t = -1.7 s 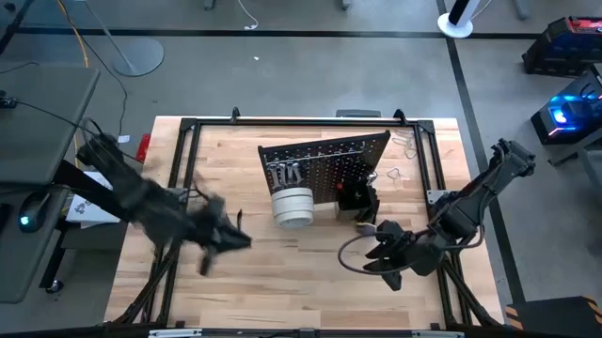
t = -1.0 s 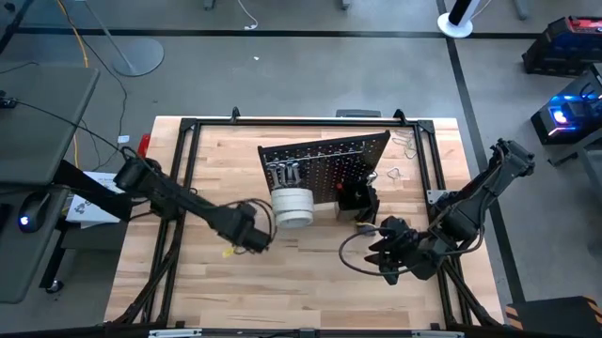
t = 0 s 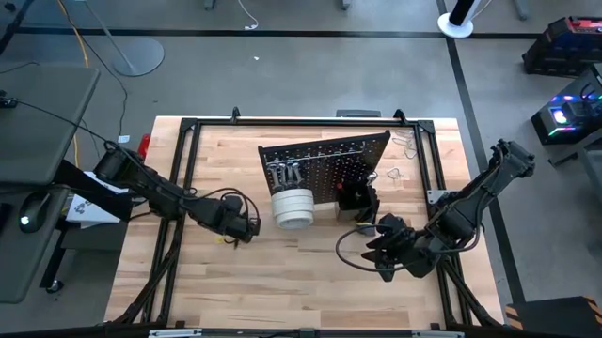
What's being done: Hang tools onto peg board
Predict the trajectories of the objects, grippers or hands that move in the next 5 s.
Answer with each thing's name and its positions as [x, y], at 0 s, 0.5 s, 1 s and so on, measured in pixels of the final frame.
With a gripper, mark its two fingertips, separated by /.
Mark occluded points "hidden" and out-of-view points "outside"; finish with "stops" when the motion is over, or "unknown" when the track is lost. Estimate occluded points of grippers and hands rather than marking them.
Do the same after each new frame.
black pen: [238, 228] [261, 240] [285, 252] [304, 262] [304, 262] [304, 262] [304, 262] [304, 262] [304, 262] hidden hidden
robot's left gripper: [239, 225]/[240, 225] [229, 241]/[230, 241] [245, 262]/[245, 262] [261, 285]/[261, 285] [289, 275]/[289, 275] [294, 263]/[294, 263] [303, 255]/[303, 255] [313, 256]/[313, 256] [320, 268]/[320, 268] [311, 250]/[311, 250] [313, 249]/[313, 249]
robot's right gripper: [362, 255]/[366, 247] [362, 262]/[366, 254] [362, 265]/[365, 257] [343, 299]/[345, 289] [329, 283]/[329, 283] [325, 272]/[325, 272] [326, 265]/[326, 265] [332, 262]/[332, 262] stops

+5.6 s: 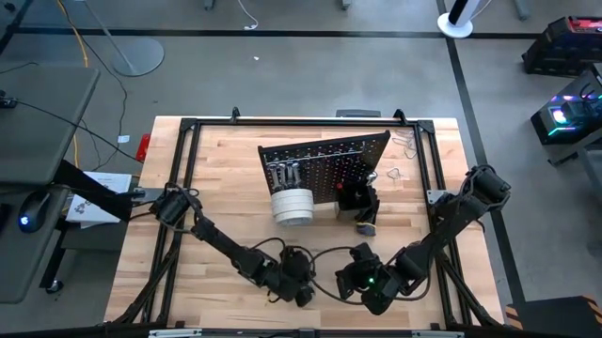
black pen: hidden hidden hidden [307, 269] [305, 266] [302, 269] [293, 273] [303, 267] hidden hidden [310, 287]
robot's left gripper: [316, 274]/[316, 274] [303, 266]/[303, 266] [299, 255]/[299, 255] [287, 271]/[287, 271] [285, 267]/[285, 267] [274, 274]/[274, 274] [267, 275]/[267, 275] [262, 286]/[262, 286] [247, 286]/[247, 286] [254, 274]/[254, 274] [279, 291]/[279, 291]
robot's right gripper: [335, 273]/[335, 273] [318, 291]/[318, 291] [311, 303]/[311, 303] [314, 303]/[314, 303] [312, 281]/[312, 281] [317, 272]/[316, 266] [317, 264]/[314, 251] [323, 265]/[321, 260] [324, 275]/[324, 274] [317, 277]/[317, 277] [316, 265]/[316, 265]

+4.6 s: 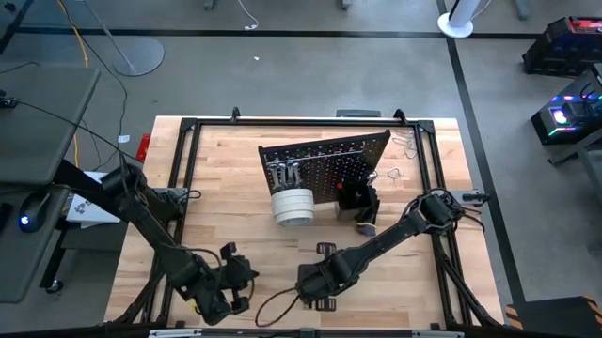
black pen: hidden [311, 287] [310, 290] [310, 296] [311, 302] [312, 308] [310, 311] [311, 312] [310, 312] [310, 307] [317, 301]
robot's left gripper: [257, 274]/[257, 274] [280, 294]/[280, 294] [278, 298]/[278, 298] [297, 305]/[297, 305] [297, 306]/[297, 306] [298, 293]/[298, 293] [289, 289]/[289, 289] [292, 287]/[292, 287] [294, 290]/[294, 290] [294, 292]/[294, 292] [284, 267]/[284, 267]
robot's right gripper: [318, 278]/[318, 278] [312, 259]/[312, 259] [323, 267]/[323, 267] [329, 283]/[329, 283] [326, 285]/[326, 285] [330, 297]/[330, 297] [329, 312]/[329, 312] [325, 328]/[328, 317] [326, 322]/[329, 305] [335, 312]/[335, 310] [342, 303]/[342, 302]

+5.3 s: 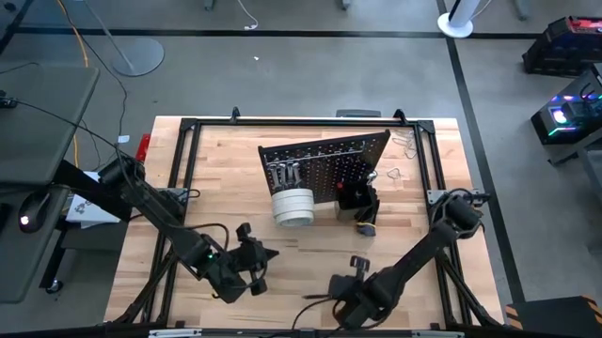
black pen: [323, 297] [323, 297] [325, 300] [324, 297] [322, 294] [320, 255] [312, 208] [298, 204] [291, 205] [284, 206] [287, 249]
robot's left gripper: [278, 254]/[278, 254] [279, 252]/[279, 252] [278, 255]/[278, 255] [276, 257]/[276, 257] [270, 256]/[270, 256] [264, 244]/[264, 244] [282, 201]/[284, 218] [292, 198]/[292, 216] [297, 204]/[296, 220] [296, 205]/[296, 207] [287, 254]/[287, 256]
robot's right gripper: [342, 290]/[342, 289] [346, 304]/[346, 299] [349, 301]/[348, 287] [348, 293]/[347, 290] [345, 291]/[345, 291] [340, 268]/[340, 268] [317, 223]/[317, 223] [301, 226]/[301, 226] [297, 224]/[297, 224] [299, 230]/[300, 228] [313, 254]/[315, 237]

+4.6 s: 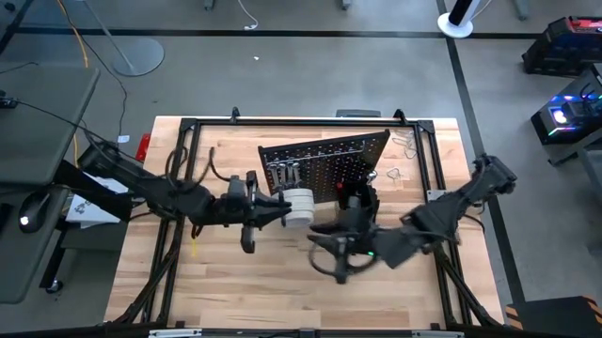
black pen: [282, 207] [288, 260] [301, 260] [314, 261] [321, 252] [334, 230] [354, 209] [352, 195] hidden [351, 195] [351, 195]
robot's left gripper: [293, 205]/[293, 207] [292, 262]/[292, 264] [309, 266]/[308, 268] [322, 259]/[322, 260] [327, 256]/[327, 257] [316, 246]/[314, 259] [300, 261]/[299, 274] [298, 266]/[298, 279] [278, 261]/[276, 275] [265, 275]/[264, 284] [261, 279]/[261, 279]
robot's right gripper: [306, 234]/[308, 229] [312, 257]/[313, 240] [312, 269]/[313, 251] [307, 265]/[309, 248] [307, 251]/[307, 249] [328, 225]/[329, 223] [362, 187]/[362, 186] [356, 181]/[359, 179] [346, 212]/[356, 200] [376, 265]/[384, 252] [385, 283]/[386, 282]

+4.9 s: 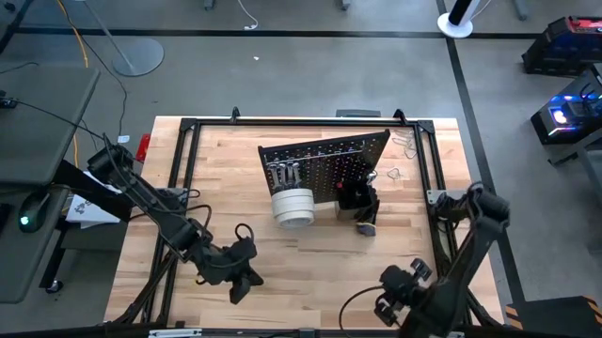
black pen: [351, 195] [351, 195] [351, 195] [351, 195] [350, 194] [350, 192] [348, 191] [340, 192] [331, 194] [325, 195] [325, 195]
black pegboard: [325, 170] [325, 170] [325, 170] [324, 170] [323, 169] [321, 166] [318, 166] [309, 168] [298, 170] [289, 172] [289, 172]
white ribbed cup: [293, 207] [293, 207] [293, 207] [293, 207] [293, 207] [293, 207] [292, 207] [284, 210] [275, 213] [267, 216] [267, 216]
black square cup: [353, 200] [353, 200] [353, 200] [353, 200] [352, 199] [352, 197] [350, 195] [342, 196] [334, 198] [327, 199] [327, 199]
robot's left gripper: [263, 283]/[263, 284] [260, 251]/[260, 251] [243, 205]/[243, 205] [251, 197]/[251, 197] [259, 205]/[259, 205] [252, 205]/[252, 205] [252, 205]/[252, 205] [249, 208]/[249, 208] [246, 210]/[246, 210] [241, 215]/[241, 215] [239, 217]/[239, 217]
robot's right gripper: [385, 285]/[390, 279] [364, 271]/[364, 271] [389, 218]/[389, 218] [381, 179]/[381, 179] [373, 172]/[373, 172] [368, 170]/[368, 170] [363, 167]/[363, 167] [358, 169]/[358, 169] [341, 173]/[341, 173] [352, 173]/[352, 173] [371, 166]/[371, 166]

